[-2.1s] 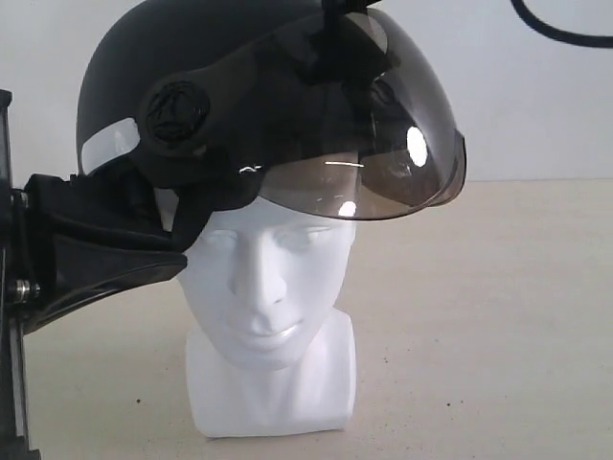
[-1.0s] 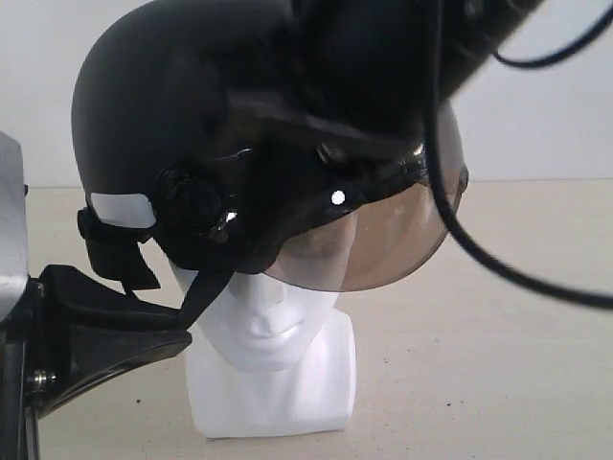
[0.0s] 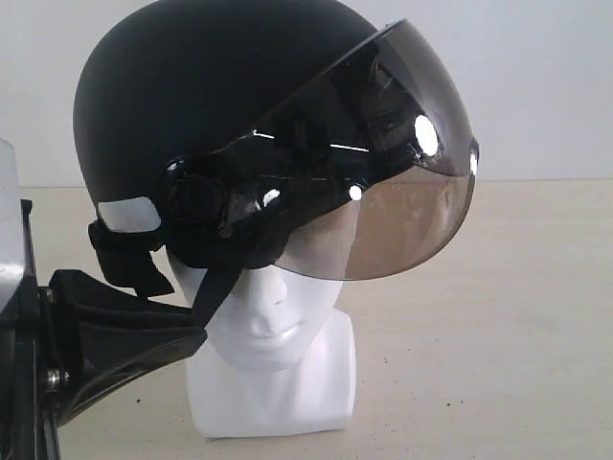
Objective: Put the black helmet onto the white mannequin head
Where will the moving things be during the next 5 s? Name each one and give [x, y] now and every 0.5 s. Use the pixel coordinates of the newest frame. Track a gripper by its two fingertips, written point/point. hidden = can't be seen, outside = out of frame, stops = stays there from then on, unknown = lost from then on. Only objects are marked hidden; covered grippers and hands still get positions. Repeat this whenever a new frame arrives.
black helmet with tinted visor: [268, 139] [266, 140] [264, 134] [263, 126] stops
left gripper: [201, 318]/[205, 334] [184, 316]/[205, 388] [170, 293]/[201, 382] [155, 276]/[190, 359] [127, 295]/[163, 376] [104, 277]/[145, 351] [83, 250]/[128, 316] [22, 146]/[84, 201] outside outside [139, 4]/[134, 11]
right gripper: outside outside outside outside outside outside outside outside outside [539, 13]/[540, 28] [484, 39]/[486, 58]

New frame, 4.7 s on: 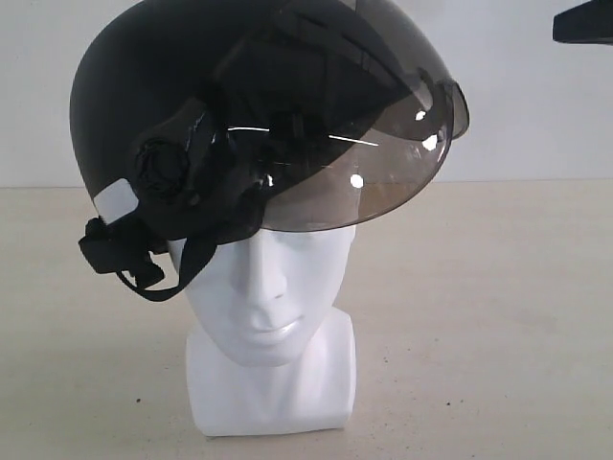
black helmet with tinted visor: [261, 123] [261, 123] [261, 123] [261, 122] [261, 121] [262, 118] [257, 114] [249, 110] [243, 107] [240, 106] [237, 105]
left gripper: outside [139, 4]/[134, 11] [11, 91]/[8, 117] [69, 163]/[46, 188] [72, 141]/[56, 170] [84, 127]/[79, 159] [103, 115]/[96, 147] [115, 107]/[102, 139] [106, 101]/[96, 136] [79, 85]/[68, 119] [52, 70]/[39, 102]
right gripper: [555, 21]/[555, 37] [438, 52]/[441, 71] [432, 6]/[433, 22] [407, 19]/[408, 44] [412, 25]/[413, 49] [405, 27]/[405, 50] [402, 59]/[404, 82] [400, 88]/[402, 112] [391, 85]/[395, 108] stops

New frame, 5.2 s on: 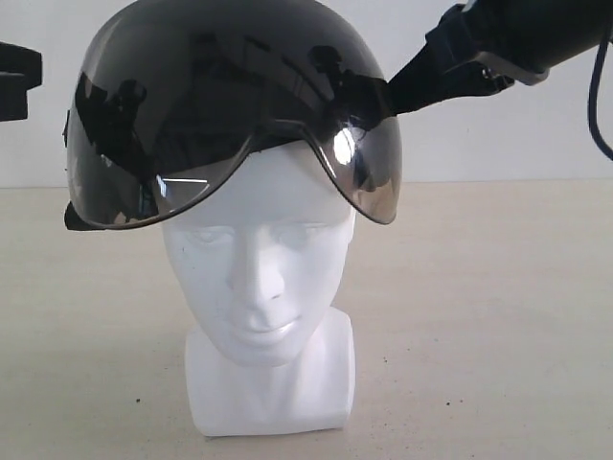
black helmet with tinted visor: [236, 104] [234, 103] [248, 106] [251, 106] stops
left gripper: [41, 63]/[28, 96] outside outside outside [187, 0]/[177, 0] [187, 0]/[177, 0] [187, 0]/[177, 0] outside outside outside outside
right gripper: [386, 87]/[391, 110] [374, 59]/[385, 80] [371, 5]/[384, 27] outside outside [308, 0]/[320, 0] [305, 0]/[318, 0] outside outside outside outside

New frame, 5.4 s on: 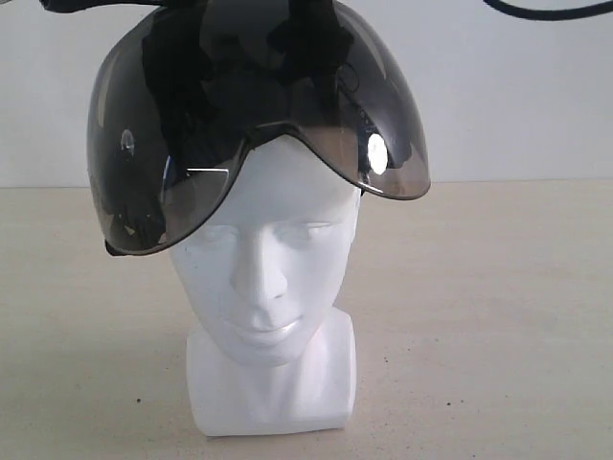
black helmet with tinted visor: [256, 108] [254, 126] [253, 141] [254, 149] [254, 156] [254, 165] stops
left gripper: [196, 0]/[187, 2] [204, 15]/[192, 31] [210, 32]/[195, 59] [208, 57]/[191, 85] [207, 75]/[190, 103] [193, 95]/[179, 121] [115, 69]/[104, 94] [38, 43]/[29, 67] [28, 53]/[24, 78] [93, 61]/[80, 96] [89, 55]/[81, 90]
right gripper: [295, 0]/[310, 0] [300, 11]/[314, 23] [305, 23]/[316, 46] [306, 41]/[318, 64] [294, 60]/[306, 83] [264, 100]/[277, 125] outside outside [542, 6]/[544, 17] [452, 44]/[455, 63] [404, 57]/[408, 78]

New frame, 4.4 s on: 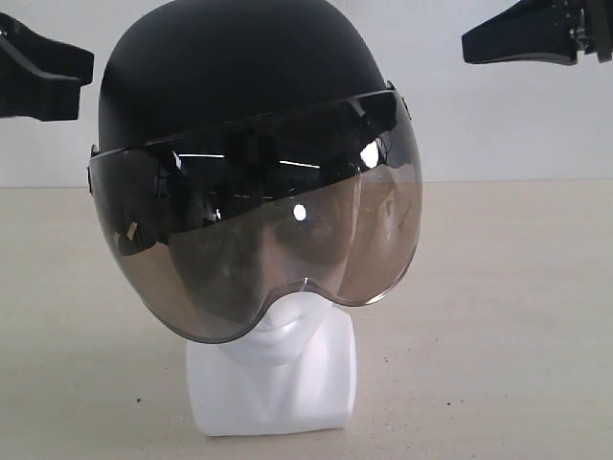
black helmet with tinted visor: [254, 164] [254, 164] [254, 164] [254, 164] [253, 164] [240, 161] [241, 161] [245, 160] [250, 159] stops
left gripper: [93, 63]/[80, 98] [91, 54]/[82, 88] [80, 63]/[73, 95] [80, 63]/[73, 96] [81, 63]/[74, 93] [83, 63]/[75, 88] [99, 66]/[90, 91] [116, 48]/[106, 72] [130, 23]/[120, 46] [103, 9]/[95, 22] [86, 0]/[80, 8]
right gripper: [464, 40]/[466, 59] [408, 57]/[412, 78] [388, 60]/[392, 80] [381, 50]/[386, 71] [377, 63]/[384, 83] [374, 73]/[382, 95] [375, 76]/[384, 98] [380, 76]/[389, 98] [386, 76]/[395, 97] [396, 74]/[405, 95] [443, 97]/[452, 120]

